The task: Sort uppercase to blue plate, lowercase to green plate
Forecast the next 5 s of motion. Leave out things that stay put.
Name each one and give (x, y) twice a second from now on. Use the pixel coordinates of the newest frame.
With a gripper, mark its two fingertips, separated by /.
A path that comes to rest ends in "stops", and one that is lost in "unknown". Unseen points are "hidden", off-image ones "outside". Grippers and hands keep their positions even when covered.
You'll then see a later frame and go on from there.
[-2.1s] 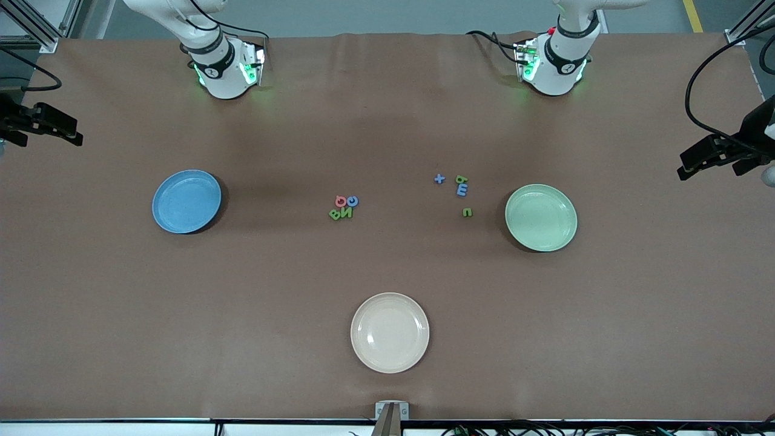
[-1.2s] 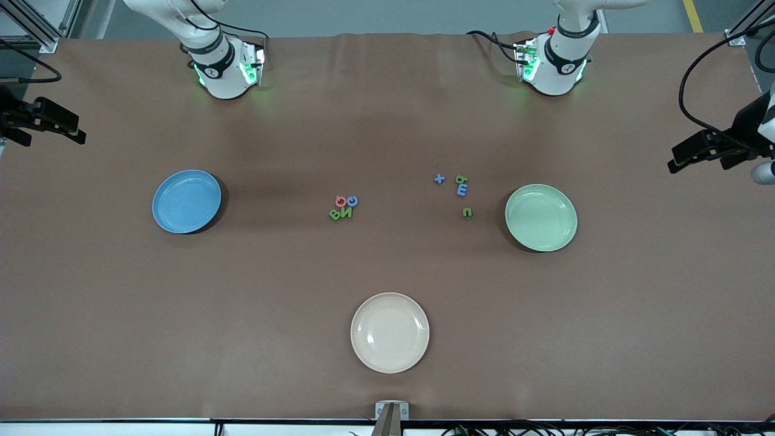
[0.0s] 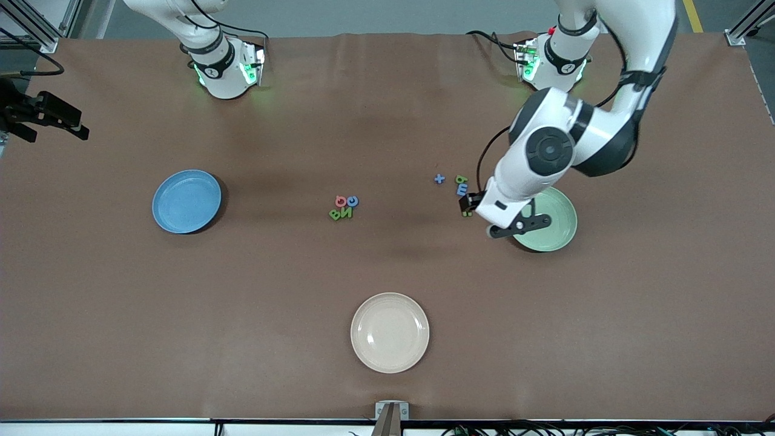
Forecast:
robot's left gripper: (469, 209)/(504, 201) (456, 208)/(487, 202) (452, 207)/(479, 201) (453, 216)/(476, 210) (456, 216)/(473, 211) (460, 216)/(469, 214) (489, 217)/(498, 214) (524, 213)/(532, 211) (528, 206)/(536, 204) (526, 204)/(534, 202) (514, 206)/(540, 202)
robot's right gripper: (38, 138)/(87, 136) (38, 144)/(86, 142) (59, 186)/(103, 186) (101, 188)/(140, 198) (168, 189)/(200, 207) (214, 183)/(239, 205) (259, 202)/(278, 218) (293, 211)/(312, 226) (312, 210)/(331, 224) (318, 210)/(336, 224) (320, 210)/(337, 223)

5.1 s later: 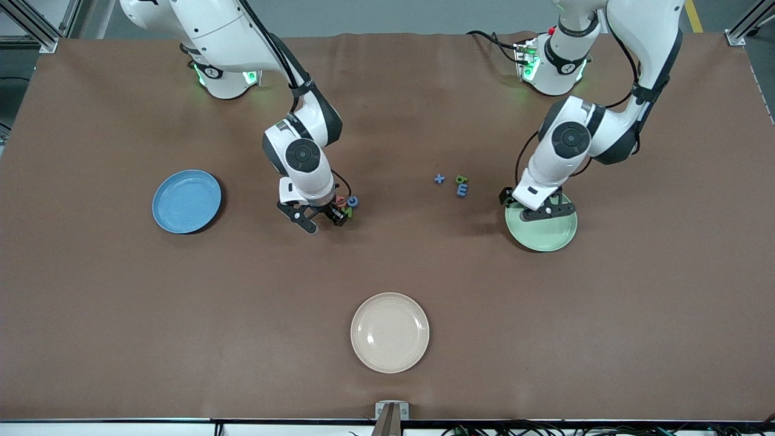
robot's left gripper: (507, 206)/(536, 201) (468, 194)/(500, 190) (451, 190)/(481, 191) (452, 190)/(475, 192) (453, 192)/(471, 195) (458, 194)/(466, 195) (473, 198)/(482, 199) (517, 204)/(527, 206) (543, 208)/(552, 209) (544, 207)/(553, 209) (538, 207)/(558, 212)
robot's right gripper: (320, 210)/(337, 223) (323, 211)/(340, 224) (328, 214)/(339, 223) (328, 216)/(336, 222) (277, 221)/(286, 228) (197, 211)/(208, 215) (171, 204)/(182, 206) (177, 199)/(189, 201) (171, 197)/(197, 203) (213, 199)/(238, 211) (258, 201)/(286, 210)

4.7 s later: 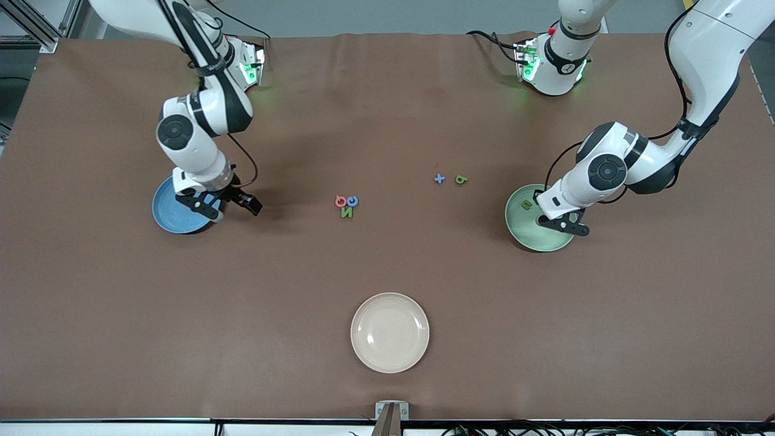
robot's left gripper: (544, 207)/(554, 210) (525, 203)/(555, 211) (485, 192)/(518, 196) (451, 180)/(482, 184) (450, 178)/(476, 182) (455, 176)/(477, 180) (454, 176)/(473, 179) (455, 175)/(468, 178) (454, 178)/(465, 180) (455, 181)/(466, 183) (477, 188)/(489, 190)
robot's right gripper: (232, 200)/(258, 213) (290, 206)/(319, 211) (323, 218)/(351, 221) (330, 214)/(356, 216) (333, 214)/(355, 216) (338, 215)/(351, 216) (330, 219)/(340, 220) (268, 215)/(280, 216) (206, 204)/(218, 203) (173, 205)/(185, 203) (185, 203)/(196, 201)

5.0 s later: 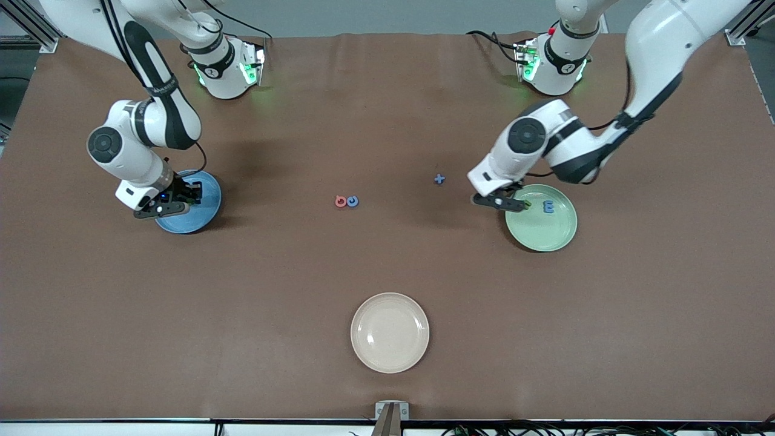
robot's left gripper: (482, 189)/(494, 191) (527, 211)/(540, 213) (531, 227)/(544, 230) (523, 226)/(536, 229) (513, 223)/(544, 230) (468, 199)/(501, 199) (429, 185)/(459, 183) (427, 182)/(455, 181) (430, 178)/(451, 177) (430, 179)/(448, 178) (431, 179)/(443, 179)
robot's right gripper: (187, 203)/(197, 201) (199, 206)/(212, 204) (189, 201)/(219, 196) (201, 187)/(232, 188) (243, 175)/(270, 191) (254, 177)/(275, 199) (292, 181)/(312, 202) (334, 187)/(343, 213) (343, 193)/(350, 218) (348, 193)/(355, 215) (352, 192)/(358, 211)

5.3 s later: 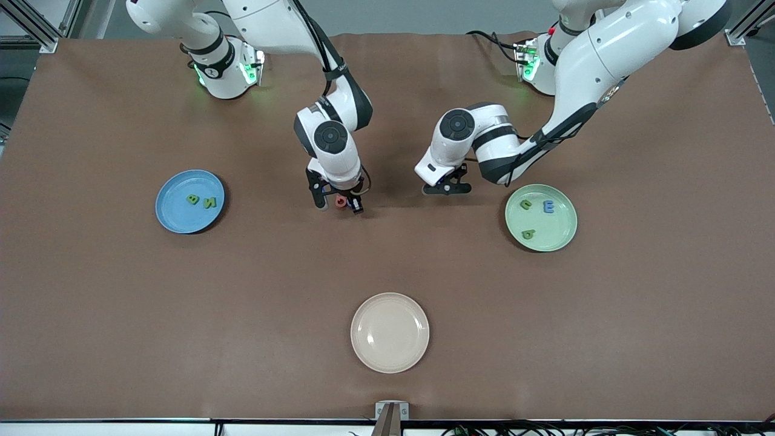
red letter Q: (340, 201) (340, 201) (340, 201) (339, 201) (335, 201) (330, 201) (324, 201) stops
robot's left gripper: (432, 180)/(443, 180) (457, 191)/(468, 191) (509, 210)/(520, 211) (543, 222)/(554, 222) (544, 230)/(555, 231) (538, 232)/(566, 234) (539, 234)/(571, 236) (540, 235)/(572, 237) (554, 225)/(586, 230) (592, 209)/(626, 214) (643, 203)/(686, 205)
robot's right gripper: (353, 194)/(359, 209) (353, 194)/(358, 210) (350, 194)/(357, 209) (351, 198)/(355, 207) (333, 196)/(338, 206) (287, 191)/(294, 200) (229, 186)/(238, 194) (189, 191)/(198, 197) (191, 184)/(200, 189) (193, 182)/(202, 188) (189, 178)/(207, 189)

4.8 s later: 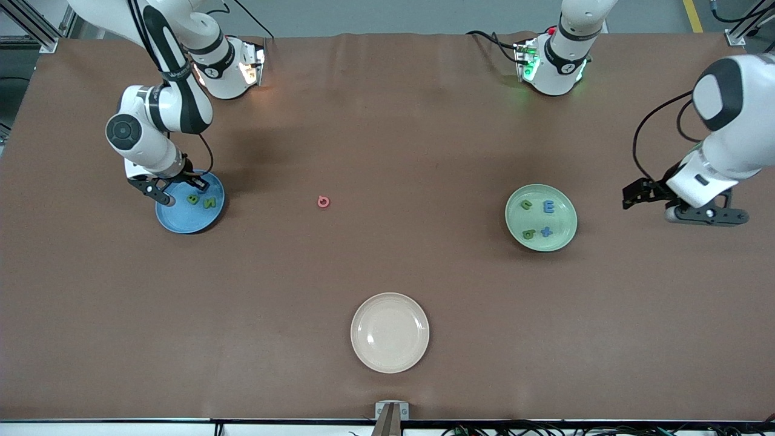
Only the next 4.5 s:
robot's left gripper: (623, 207)/(662, 210) (678, 199)/(729, 201) (711, 189)/(768, 191) (717, 183)/outside (709, 188)/(766, 191) (704, 191)/(759, 193) (705, 191)/(761, 193) (707, 191)/(762, 192) (697, 190)/(753, 192) (692, 191)/(746, 192)
robot's right gripper: (193, 180)/(204, 188) (187, 176)/(212, 191) (220, 180)/(247, 194) (265, 182)/(296, 186) (276, 194)/(309, 189) (303, 196)/(331, 188) (305, 202)/(332, 194) (307, 203)/(332, 196) (313, 203)/(334, 198) (316, 204)/(332, 200)

